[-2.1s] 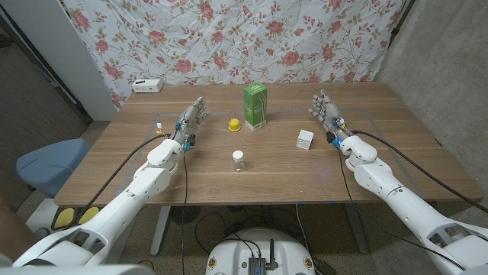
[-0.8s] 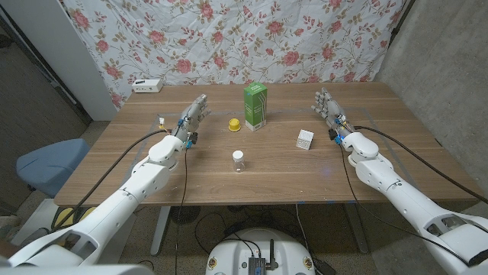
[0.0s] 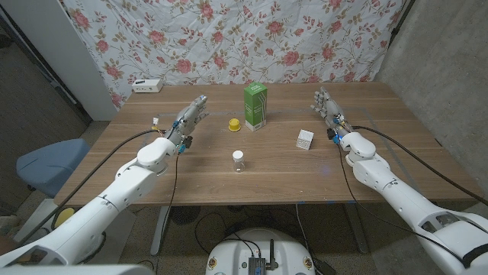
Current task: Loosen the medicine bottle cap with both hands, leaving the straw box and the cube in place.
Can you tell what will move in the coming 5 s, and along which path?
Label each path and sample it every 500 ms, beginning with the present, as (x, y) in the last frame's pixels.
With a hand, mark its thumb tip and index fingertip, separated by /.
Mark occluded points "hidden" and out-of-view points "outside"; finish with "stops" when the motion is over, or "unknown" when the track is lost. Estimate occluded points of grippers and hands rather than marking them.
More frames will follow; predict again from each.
left robot hand: (206, 99)/(203, 95) (208, 100)/(204, 98) (212, 105)/(207, 102) (216, 111)/(210, 106) (219, 118)/(212, 109) (222, 127)/(215, 110) (226, 133)/(218, 110) (229, 139)/(220, 113) (232, 146)/(222, 119) (235, 153)/(224, 124) (236, 156)/(225, 127)

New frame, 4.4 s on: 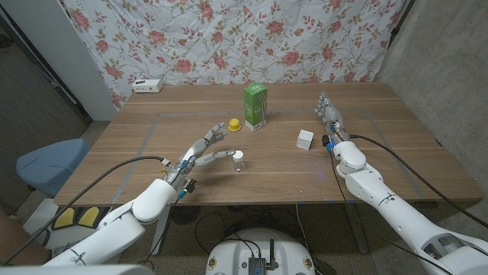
left robot hand: (235, 152)/(224, 124) (236, 155)/(225, 126) (237, 159)/(226, 129) (238, 162)/(227, 132) (240, 166)/(230, 136) (242, 169)/(231, 139) (242, 170)/(233, 141) (243, 170)/(234, 141) (243, 171)/(235, 142) stops

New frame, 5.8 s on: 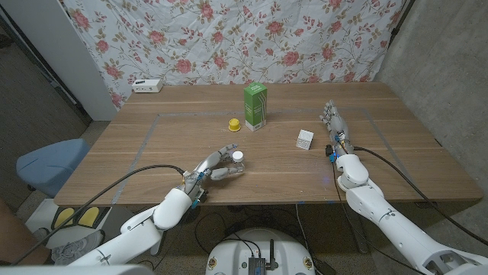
clear medicine bottle with white cap: (239, 162) (237, 161) (236, 160) (237, 156) (240, 150) (245, 144) (251, 139) (258, 137) (264, 135) (271, 133) (274, 131)
left robot hand: (243, 170)/(237, 146) (242, 169)/(235, 146) (241, 167)/(234, 144) (242, 163)/(235, 140) (244, 157)/(238, 134) (249, 151)/(243, 128) (255, 145)/(249, 123) (262, 143)/(256, 121) (269, 141)/(263, 120) (275, 139)/(269, 118) (278, 137)/(273, 116)
right robot hand: (327, 106)/(331, 100) (327, 106)/(330, 100) (326, 106)/(329, 100) (325, 105)/(328, 99) (324, 104)/(327, 98) (325, 102)/(328, 96) (326, 100)/(329, 94) (326, 98)/(328, 92) (326, 96)/(328, 91) (325, 94)/(327, 89) (320, 92)/(322, 89)

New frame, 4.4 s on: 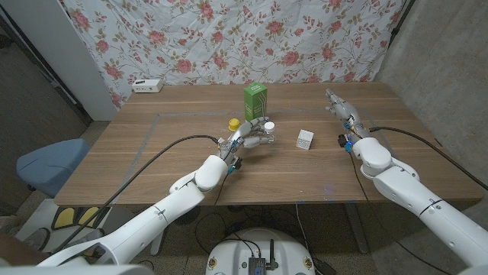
clear medicine bottle with white cap: (270, 133) (274, 131) (277, 129) (280, 127) (283, 126) (285, 125) (286, 125) stops
left robot hand: (274, 139)/(268, 118) (278, 137)/(272, 116) (281, 135)/(276, 115) (283, 133)/(280, 113) (286, 131)/(283, 112) (288, 131)/(285, 111) (288, 130)/(287, 111) stops
right robot hand: (326, 94)/(328, 89) (321, 93)/(323, 89) (316, 93)/(320, 89) (311, 96)/(319, 89) (306, 99)/(314, 89) (301, 102)/(307, 91) (296, 106)/(300, 94) (293, 107)/(295, 95) (291, 109)/(293, 96) (290, 111)/(291, 98) (289, 114)/(290, 102)

